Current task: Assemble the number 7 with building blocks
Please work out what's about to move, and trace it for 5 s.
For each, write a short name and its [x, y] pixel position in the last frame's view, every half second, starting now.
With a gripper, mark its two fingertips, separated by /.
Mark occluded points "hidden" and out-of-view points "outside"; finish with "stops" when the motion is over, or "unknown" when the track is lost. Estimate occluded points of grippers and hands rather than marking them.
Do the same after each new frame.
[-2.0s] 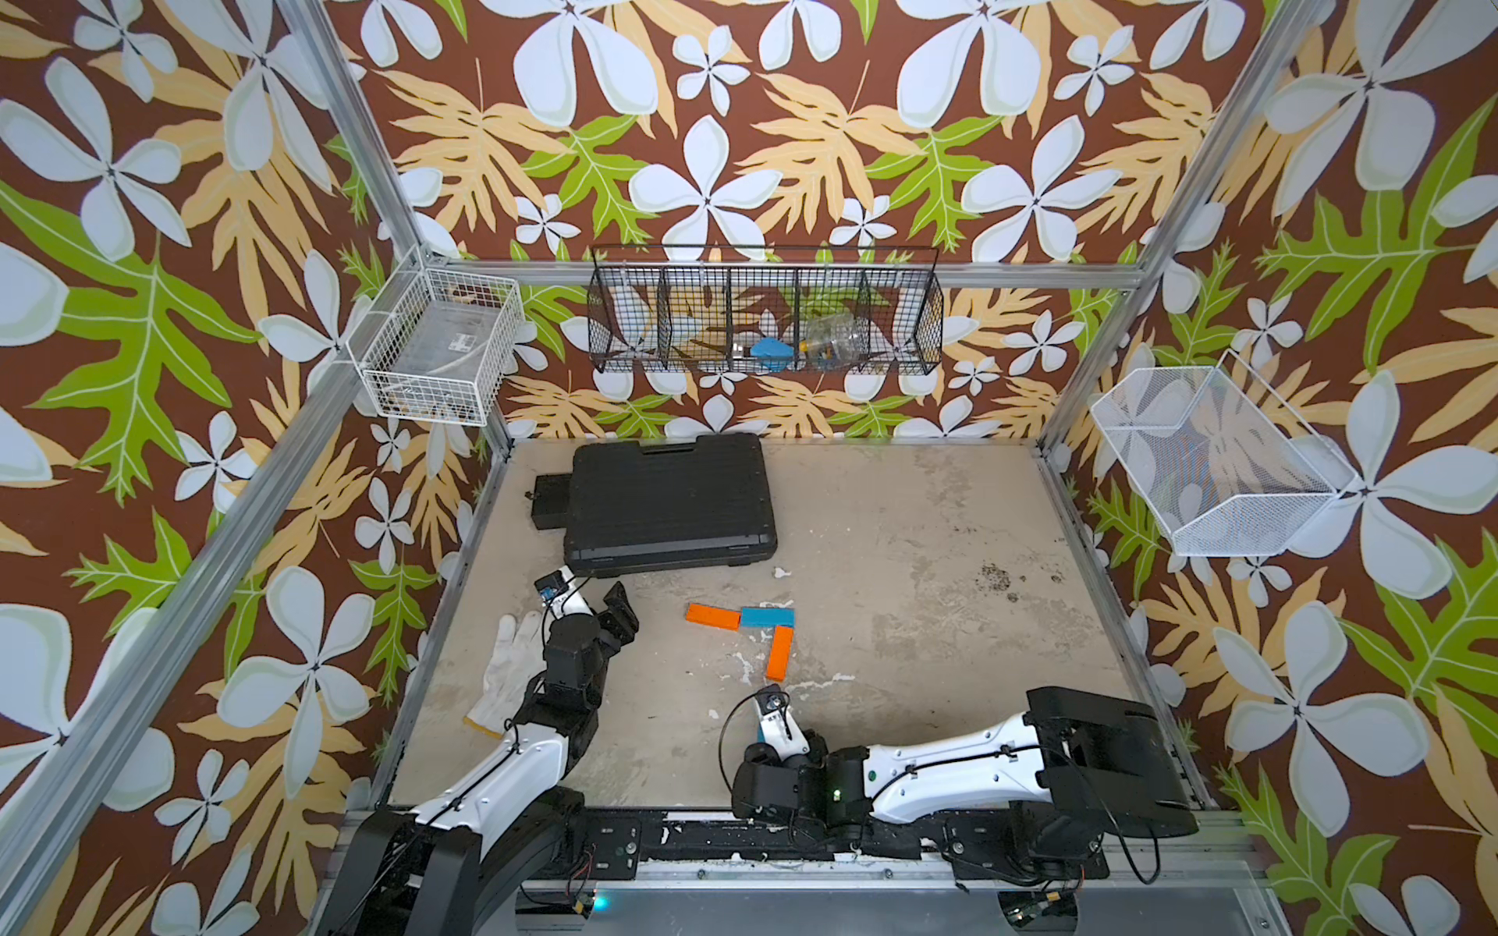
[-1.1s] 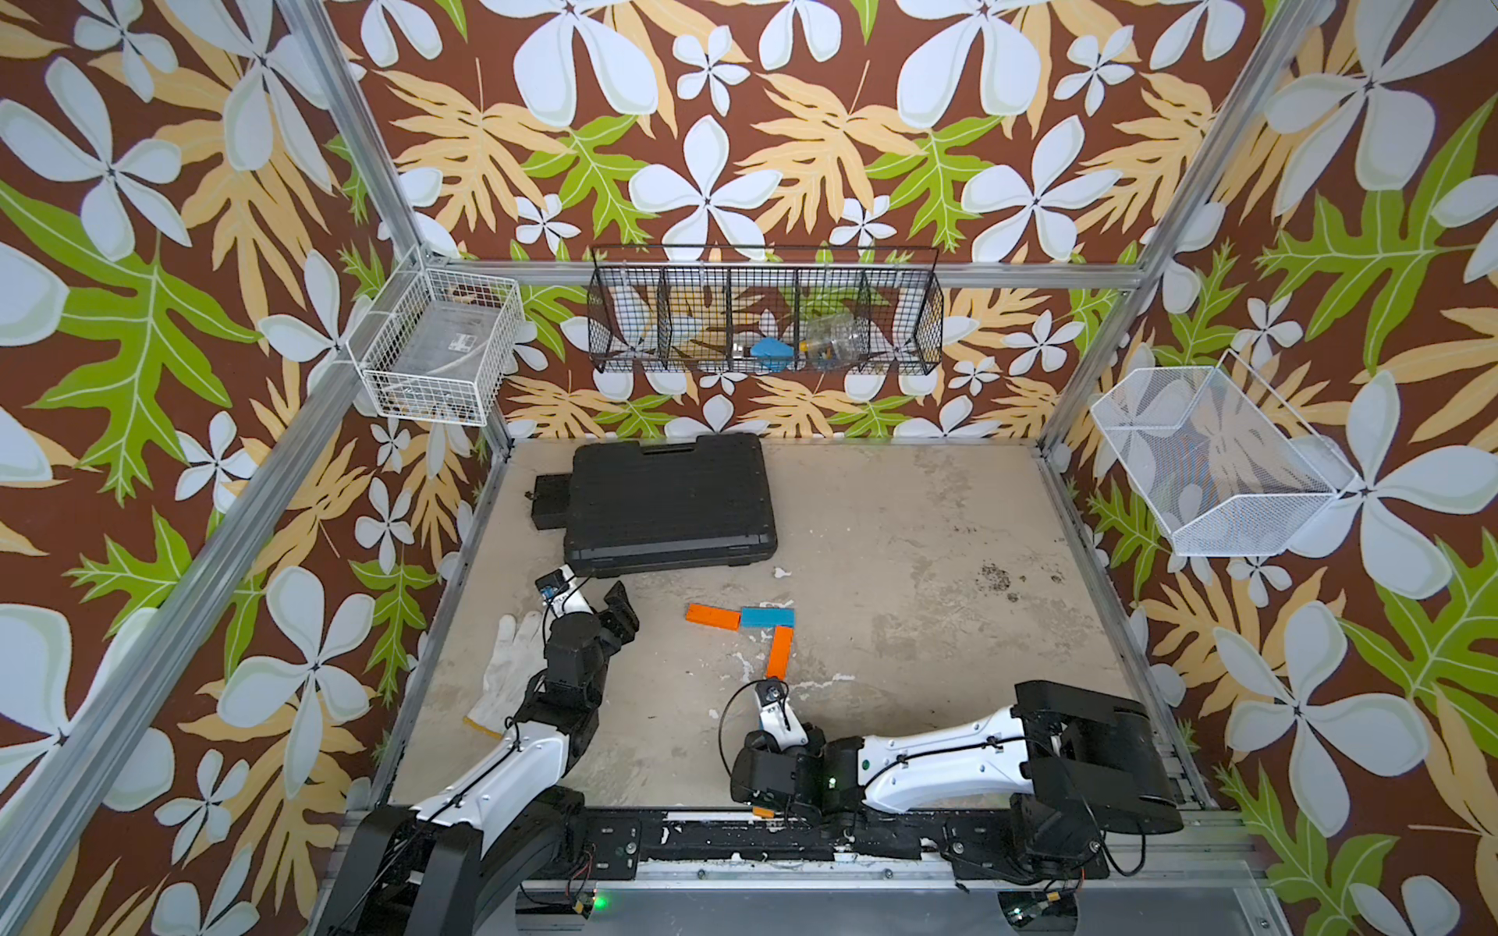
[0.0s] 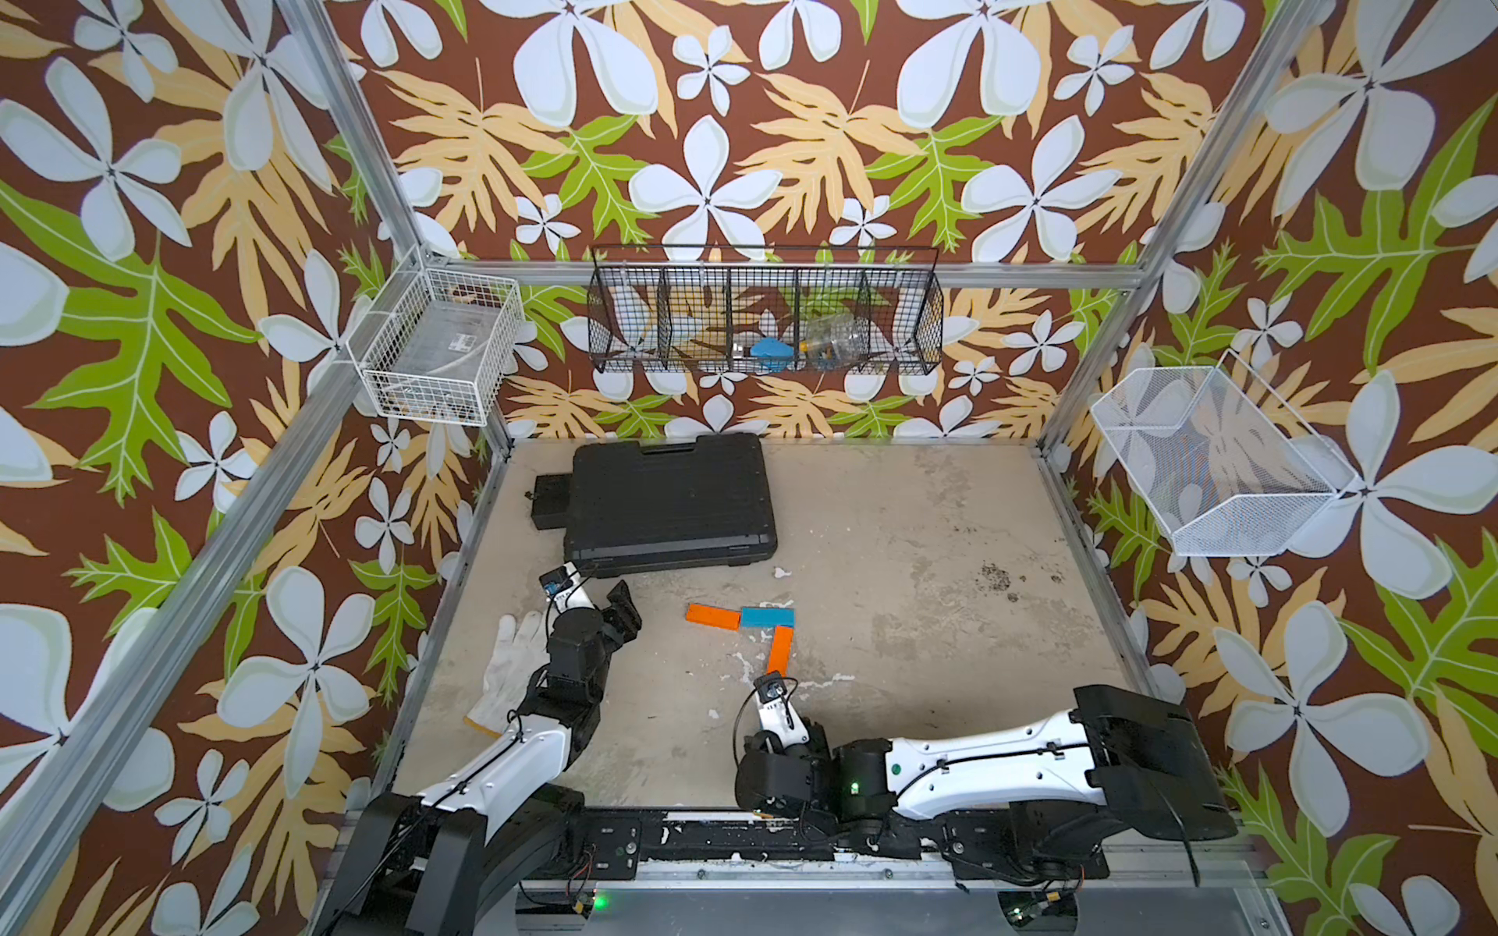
robot's left gripper: [589, 599]/[623, 584] [589, 599]/[624, 584] [590, 599]/[625, 585] [590, 599]/[625, 585] [591, 599]/[625, 585] [591, 599]/[625, 585] [591, 600]/[625, 585] [591, 600]/[625, 585] [597, 595]/[626, 583] [618, 590]/[638, 583] [633, 590]/[638, 588]
robot's right gripper: [746, 740]/[776, 727] [765, 806]/[794, 782] [758, 827]/[782, 803] [769, 823]/[784, 809] [766, 818]/[781, 805] [768, 816]/[782, 803] [770, 803]/[785, 791] [768, 806]/[792, 786] [817, 638]/[837, 631] [807, 628]/[821, 624] [800, 607]/[813, 603]

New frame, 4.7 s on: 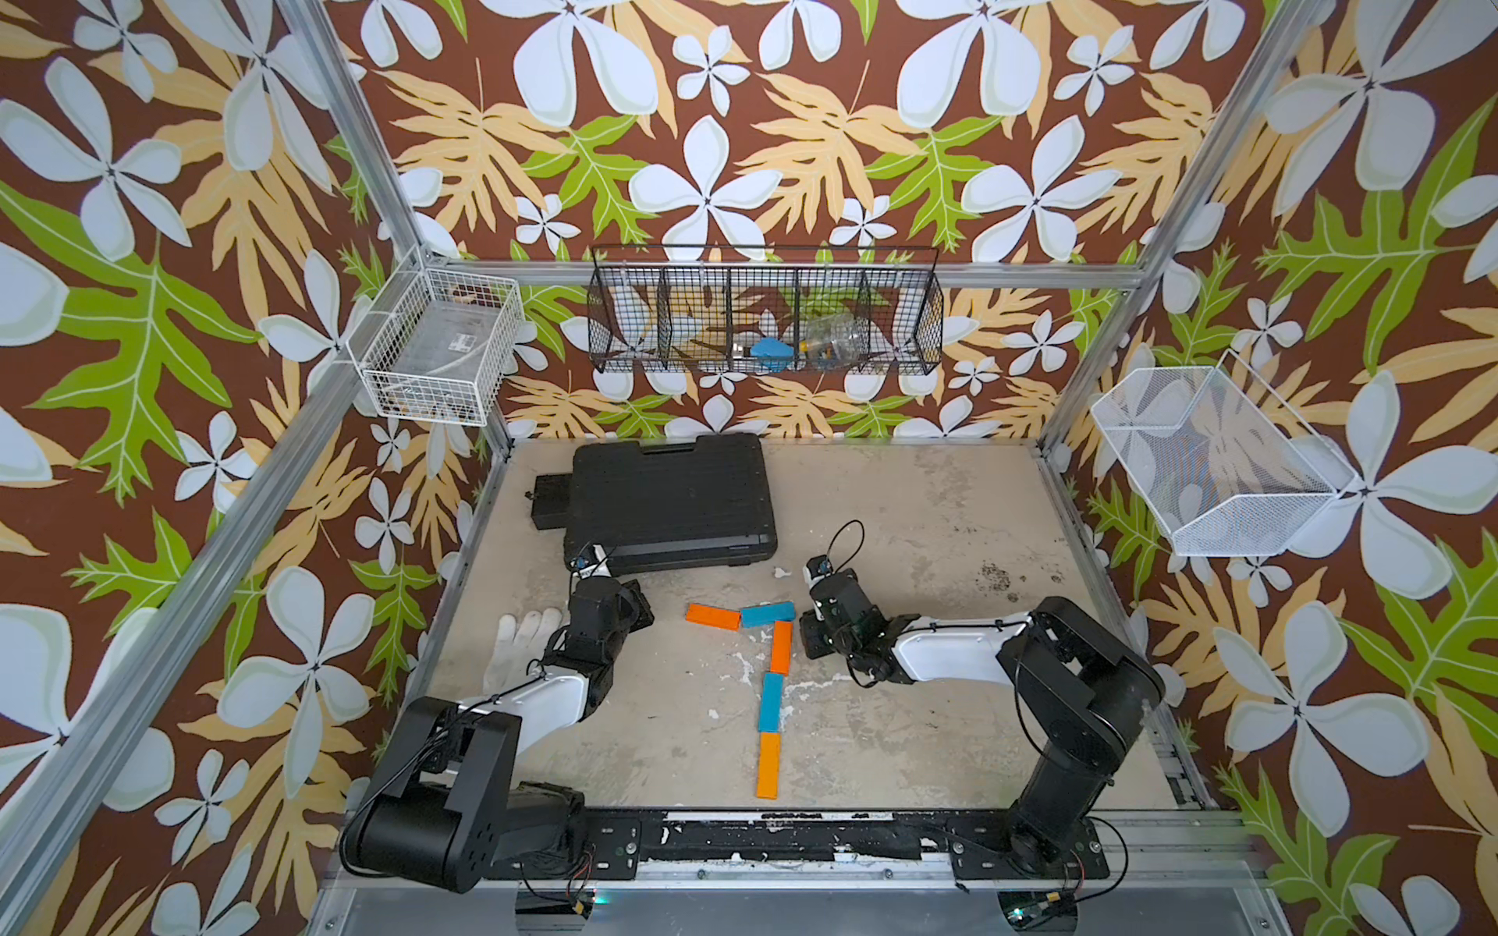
robot's right gripper: [802, 621]/[816, 617] [800, 608]/[813, 605] [796, 613]/[809, 609] [789, 613]/[801, 610] [790, 613]/[802, 609] [777, 600]/[790, 594] [709, 646]/[714, 642] [708, 648]/[713, 645] [715, 634]/[720, 631] stops

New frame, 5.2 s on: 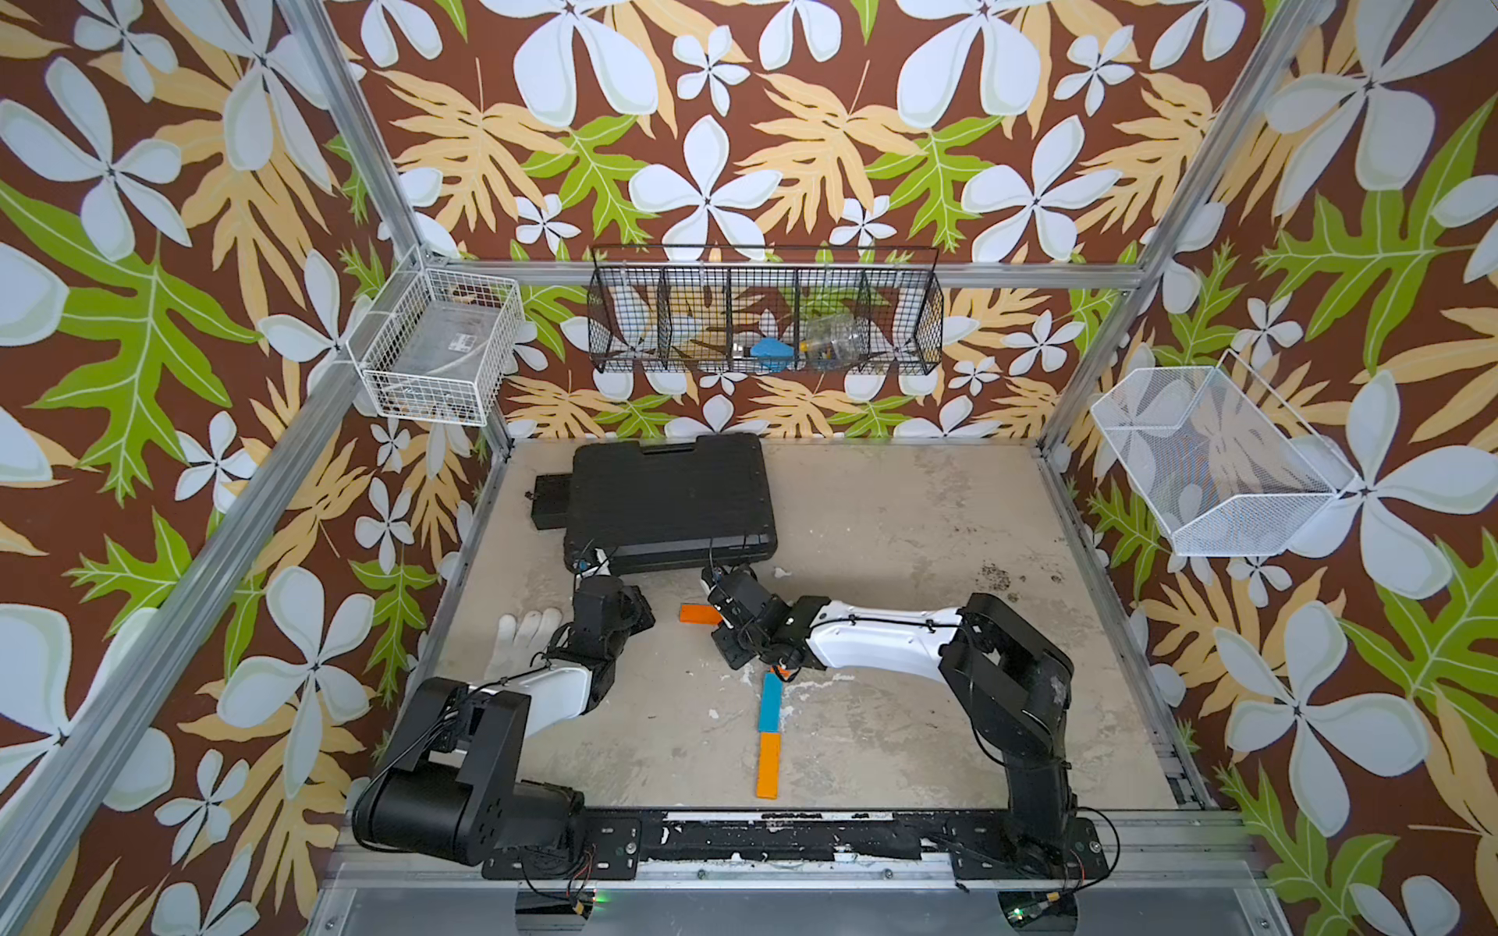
robot's right gripper: [724, 631]/[731, 626] [735, 637]/[742, 633] [736, 629]/[742, 625] [736, 632]/[744, 627] [758, 609]/[772, 601] [810, 640]/[820, 636] [800, 648]/[810, 644] [790, 647]/[799, 643] [788, 653]/[797, 649] [798, 667]/[808, 663] [797, 729]/[806, 724]

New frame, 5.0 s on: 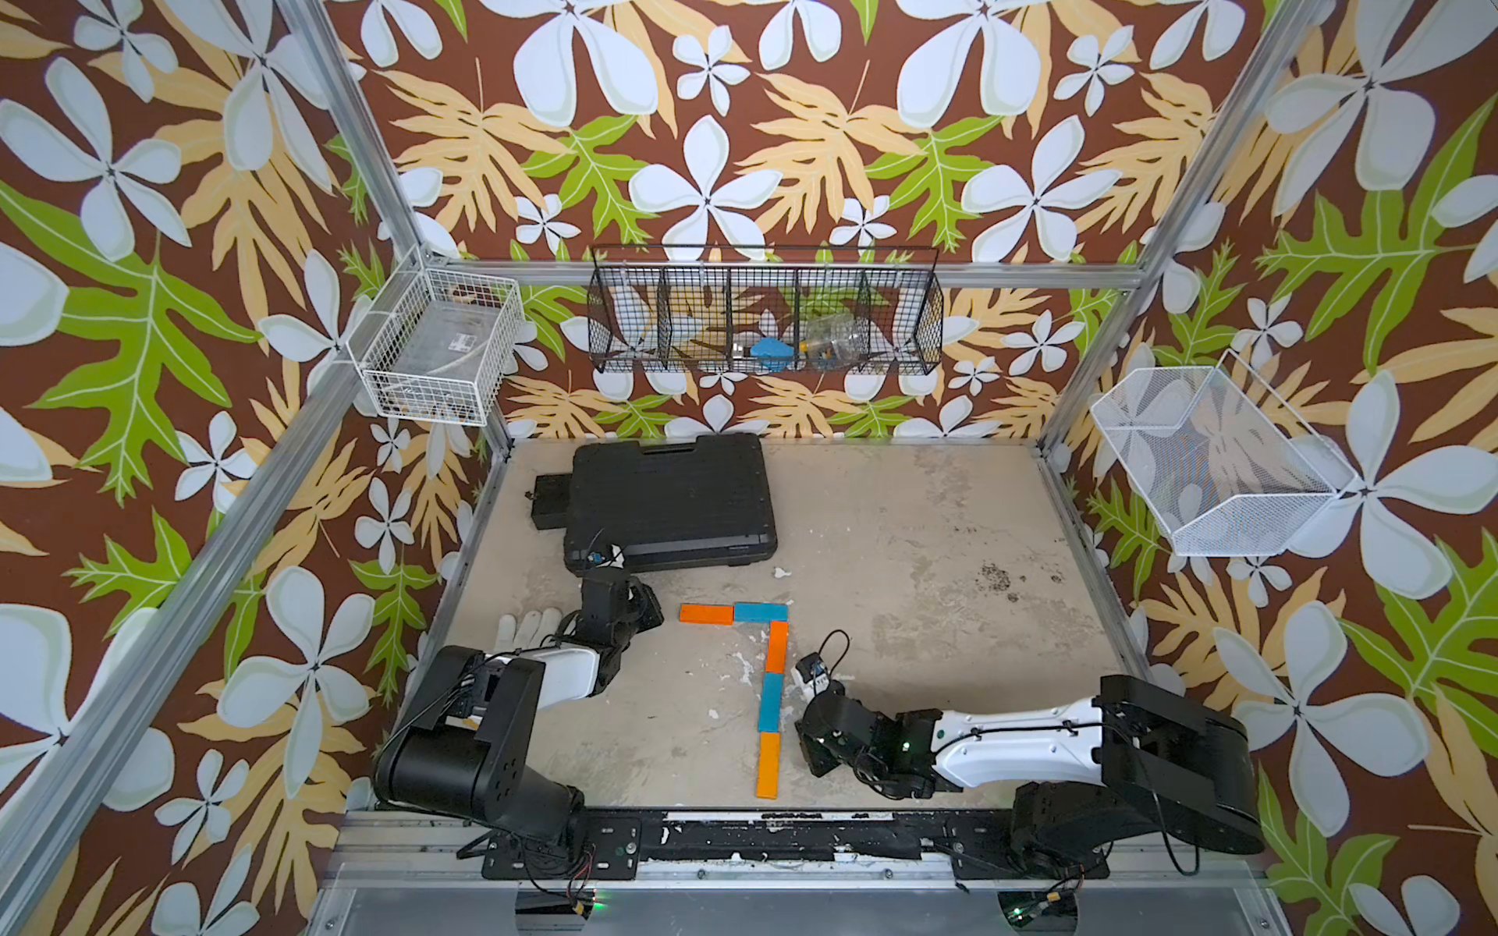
robot's right gripper: [797, 729]/[806, 724] [785, 753]/[795, 747] [780, 756]/[789, 750] [778, 774]/[788, 767] [780, 791]/[790, 784] [764, 804]/[796, 779] [750, 785]/[778, 766] [749, 770]/[766, 759] [758, 791]/[776, 781] [749, 789]/[768, 784] [771, 794]/[792, 792]

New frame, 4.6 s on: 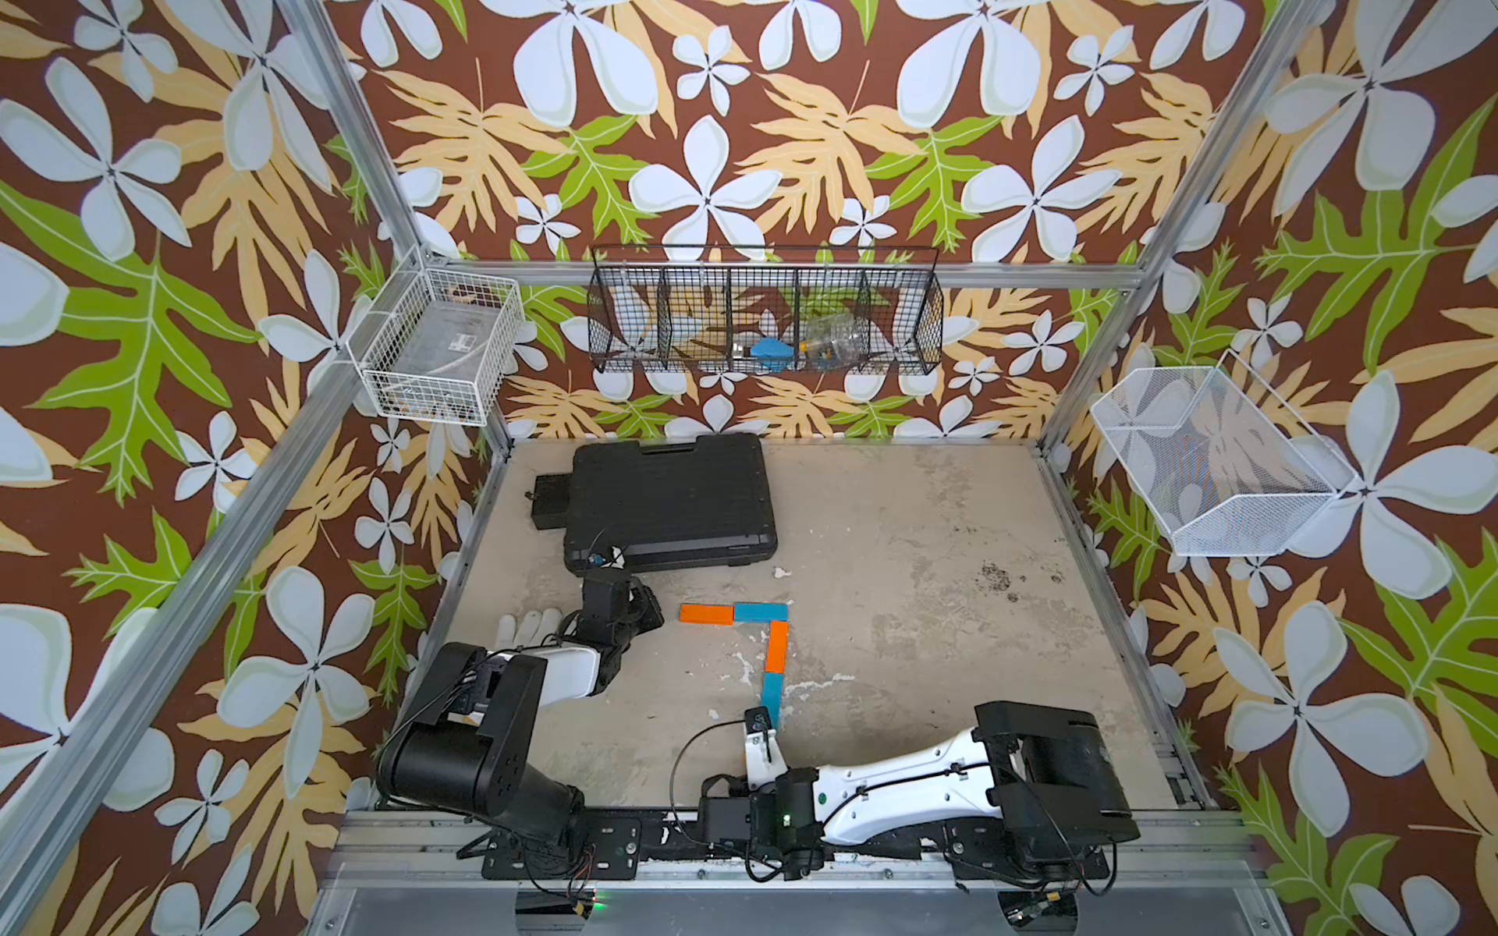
robot's right gripper: [750, 789]/[769, 785] [769, 793]/[789, 792] [765, 781]/[785, 780] [757, 770]/[776, 771] [754, 769]/[775, 770] [754, 768]/[774, 769] [756, 765]/[775, 768] [756, 762]/[776, 766] [744, 760]/[778, 765] [726, 762]/[793, 765] [844, 618]/[908, 620]

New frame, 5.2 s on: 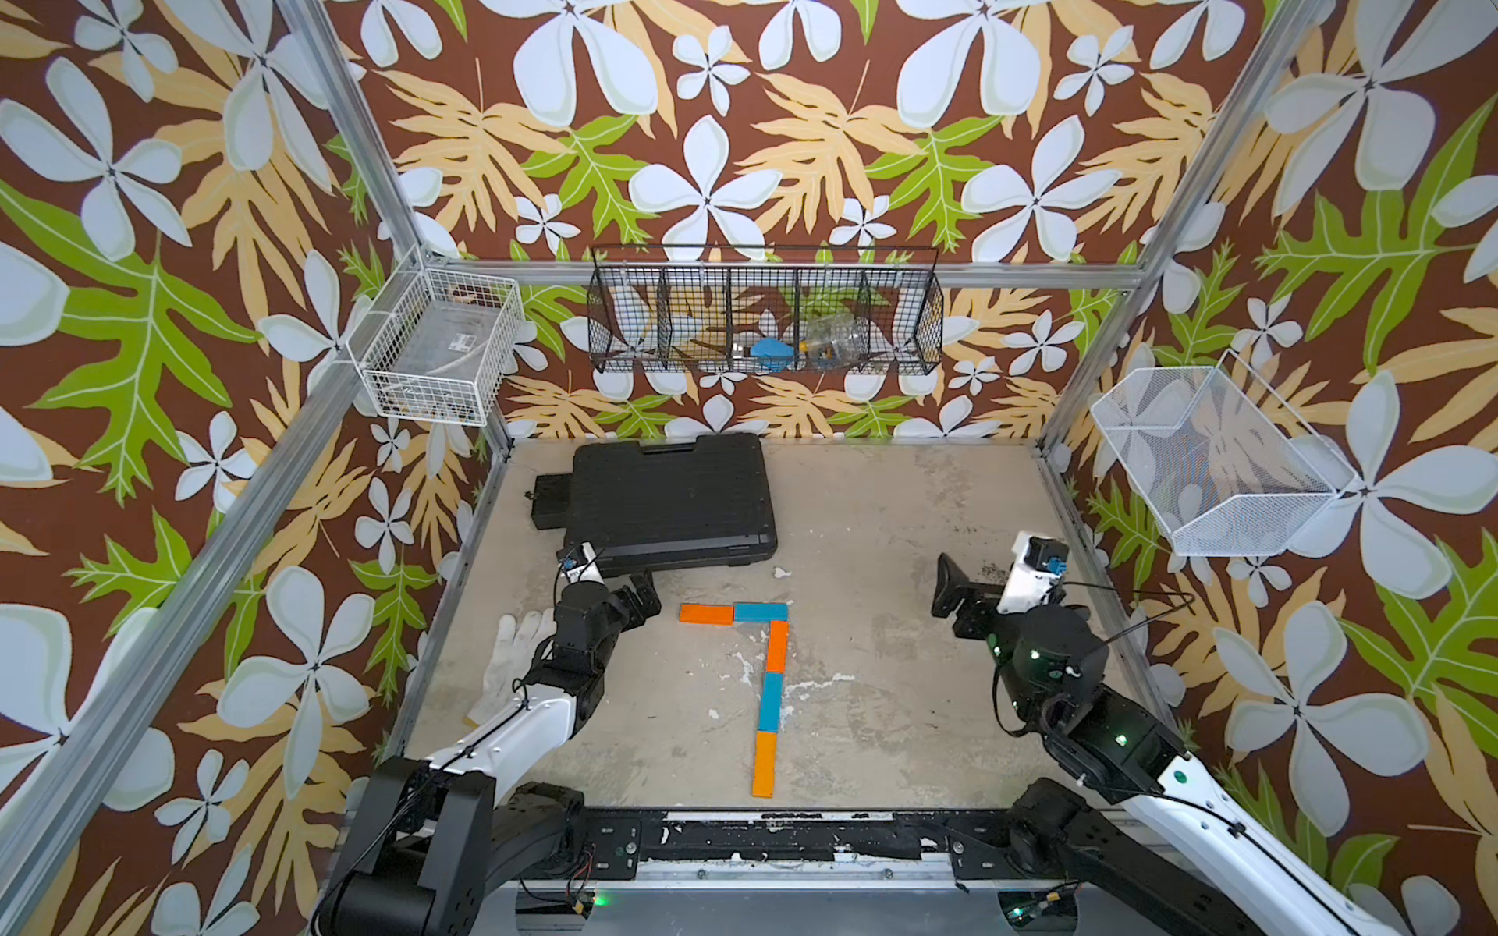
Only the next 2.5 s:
robot's left gripper: [596, 589]/[647, 571] [574, 564]/[632, 552] [557, 575]/[616, 566] stops
robot's right gripper: [938, 557]/[1006, 564] [965, 581]/[1023, 590] [975, 564]/[1020, 573] [945, 583]/[999, 581] [943, 567]/[1001, 564] [943, 567]/[1001, 564]

